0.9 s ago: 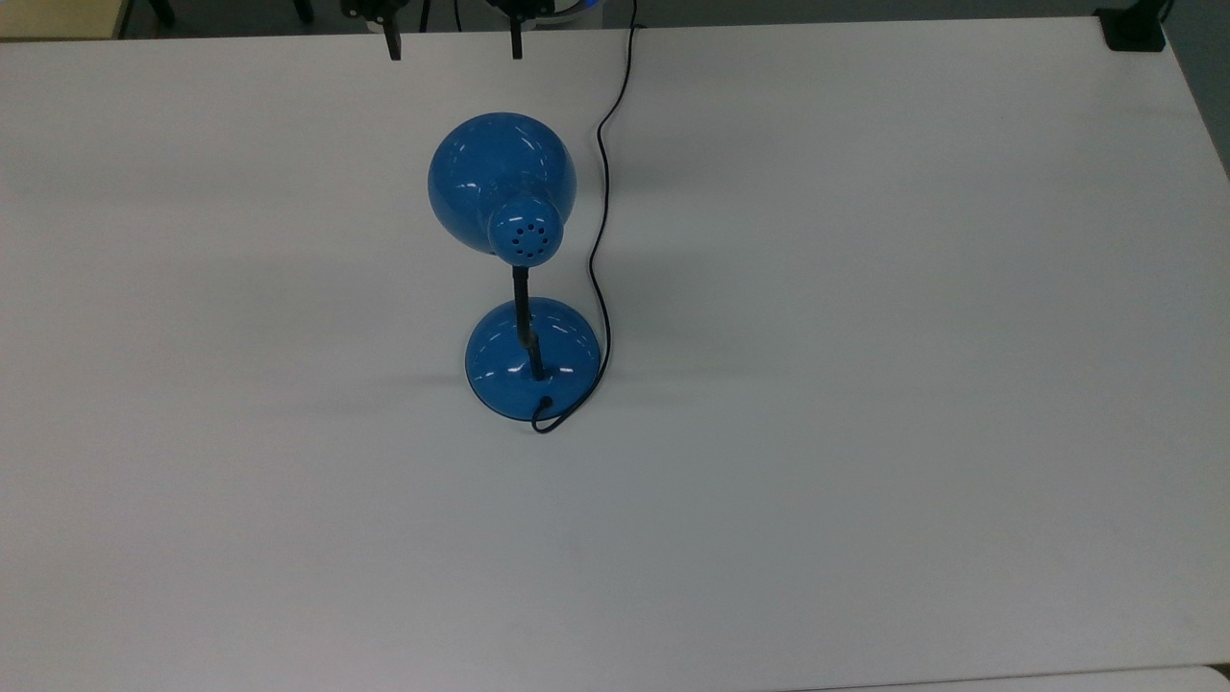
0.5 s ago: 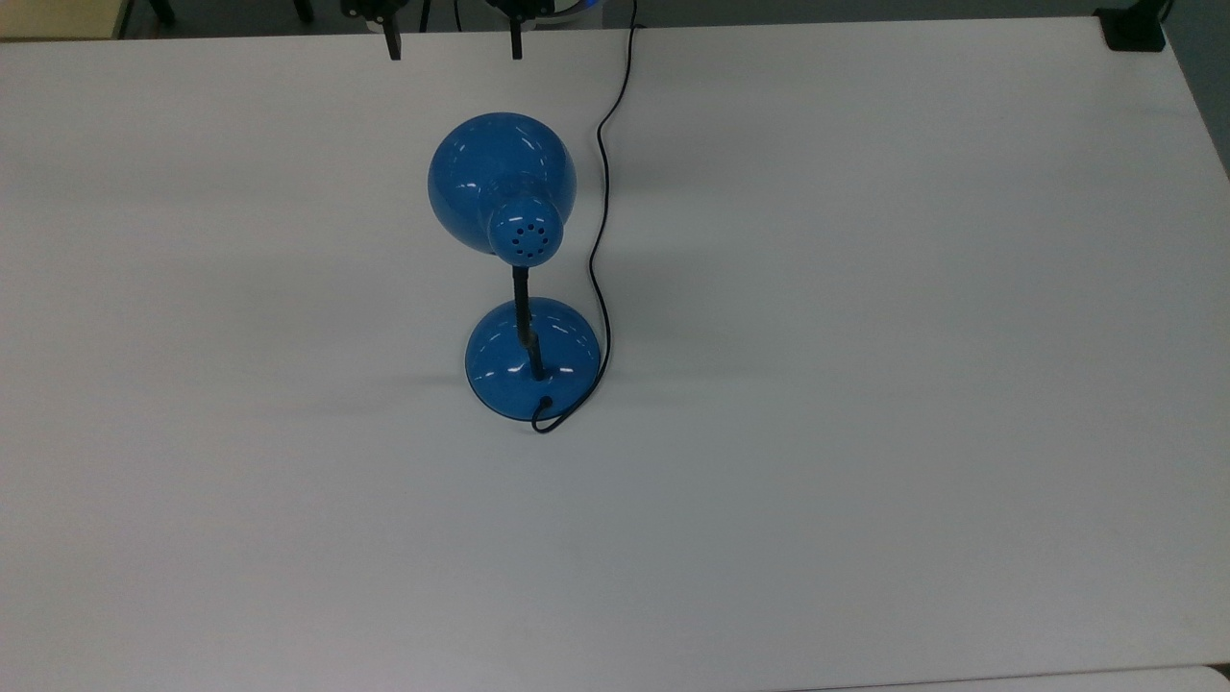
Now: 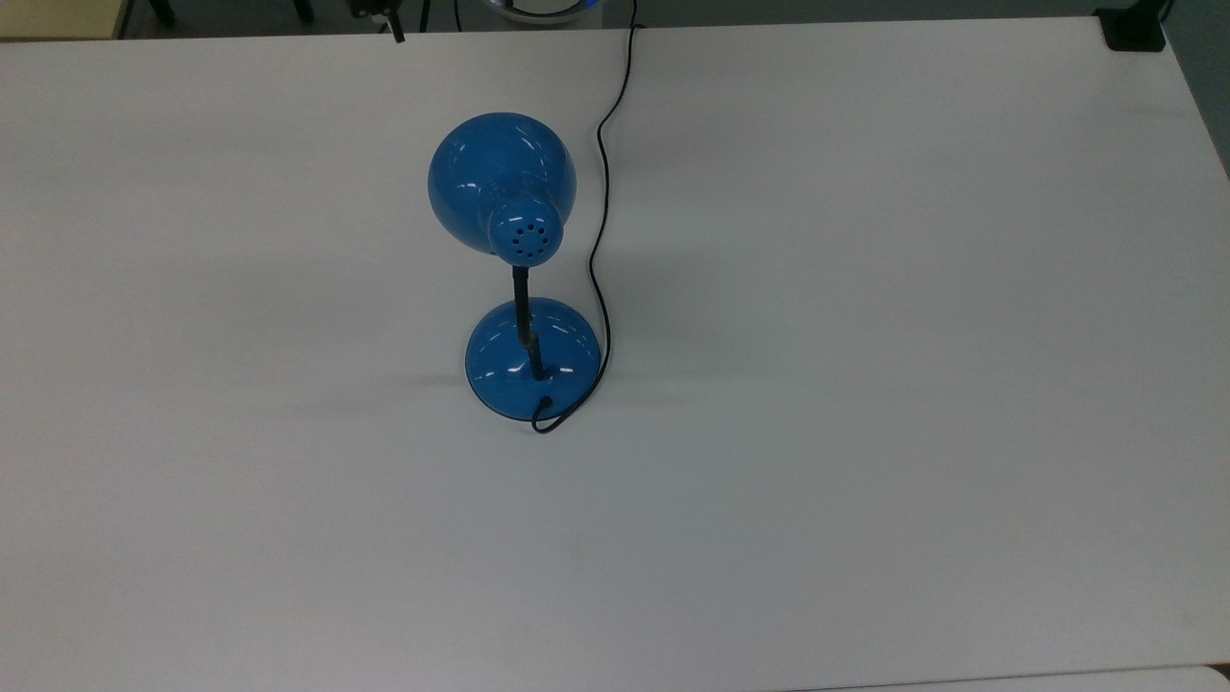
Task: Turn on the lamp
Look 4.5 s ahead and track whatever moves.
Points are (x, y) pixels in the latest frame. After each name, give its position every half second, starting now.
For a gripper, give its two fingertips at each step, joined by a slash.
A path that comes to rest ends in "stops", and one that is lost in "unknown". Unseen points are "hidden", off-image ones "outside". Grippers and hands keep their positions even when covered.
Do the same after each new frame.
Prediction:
black two-finger gripper: (400, 40)/(494, 0) (432, 93)/(482, 73) (462, 163)/(480, 156) (479, 244)/(487, 242) (499, 290)/(507, 288) (517, 315)/(525, 313) (523, 329)/(531, 327) (526, 323)/(534, 321) (503, 189)/(519, 187) (452, 75)/(517, 67)

